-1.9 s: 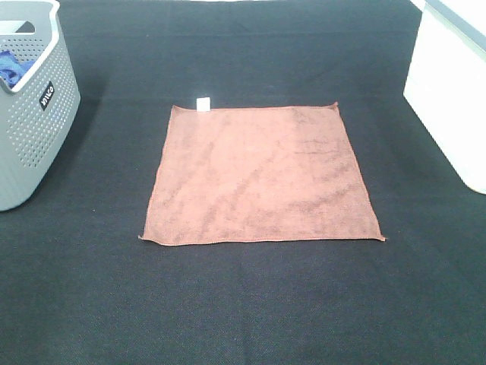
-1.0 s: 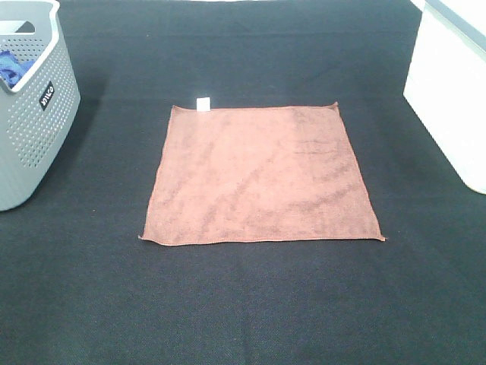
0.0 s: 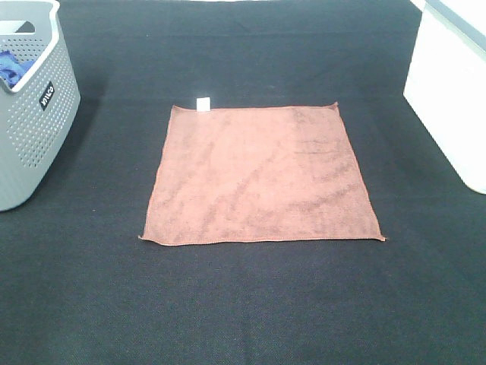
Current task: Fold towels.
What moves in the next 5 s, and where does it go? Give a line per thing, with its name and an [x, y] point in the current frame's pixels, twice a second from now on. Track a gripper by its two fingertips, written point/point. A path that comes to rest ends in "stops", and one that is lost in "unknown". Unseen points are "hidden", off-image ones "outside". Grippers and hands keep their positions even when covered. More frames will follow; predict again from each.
left gripper: outside outside outside outside outside outside outside [77, 193]/[27, 205] [145, 213]/[98, 226] [175, 210]/[129, 224] [205, 207]/[161, 221]
right gripper: outside outside outside outside outside outside outside [432, 197]/[477, 215] [384, 192]/[438, 211] [362, 193]/[409, 213] [339, 194]/[380, 214]

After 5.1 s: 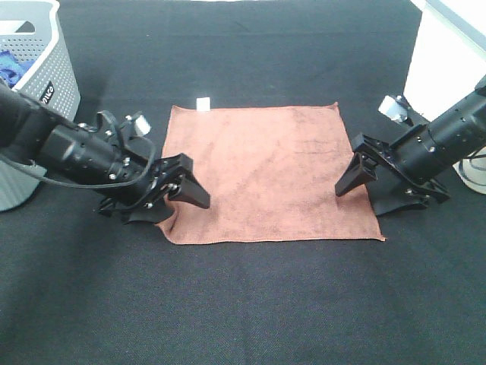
salmon-pink towel: [261, 178] [263, 177] [260, 181] [247, 202] [243, 172] [242, 168] [240, 164] [239, 160] [240, 160] [227, 157] [194, 151]
left gripper: [209, 207]/[165, 221] [193, 220]/[189, 222] [174, 222]/[170, 224] [143, 259]/[140, 262] [147, 188]/[142, 191] [158, 171]/[140, 176] [169, 155]/[138, 160] [175, 145]/[134, 153] [169, 157]/[138, 168] [158, 146]/[144, 153] [121, 124]/[117, 126]
right gripper: [336, 195]/[376, 214] [336, 205]/[353, 211] [352, 205]/[355, 208] [359, 230]/[362, 234] [350, 169]/[354, 173] [335, 155]/[352, 164] [321, 141]/[350, 155] [311, 131]/[351, 150] [315, 137]/[358, 155] stops

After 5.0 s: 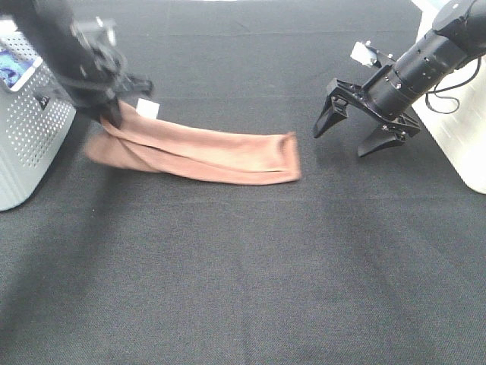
salmon-pink towel: [194, 151] [212, 145] [240, 152] [249, 155] [250, 155] [256, 155] [261, 154] stops
left gripper: [121, 124]/[117, 126] [185, 94]/[177, 99] [274, 117]/[257, 128] [288, 84]/[251, 96] [223, 86]/[187, 92] [210, 95]/[173, 99] [207, 101]/[169, 105] outside outside outside outside
right gripper: [315, 137]/[358, 156] [314, 138]/[358, 159] [312, 138]/[356, 160] [297, 125]/[335, 151] [231, 111]/[264, 140] [256, 122]/[289, 147] [297, 132]/[333, 153] [342, 126]/[388, 148] [388, 120]/[443, 143] outside outside

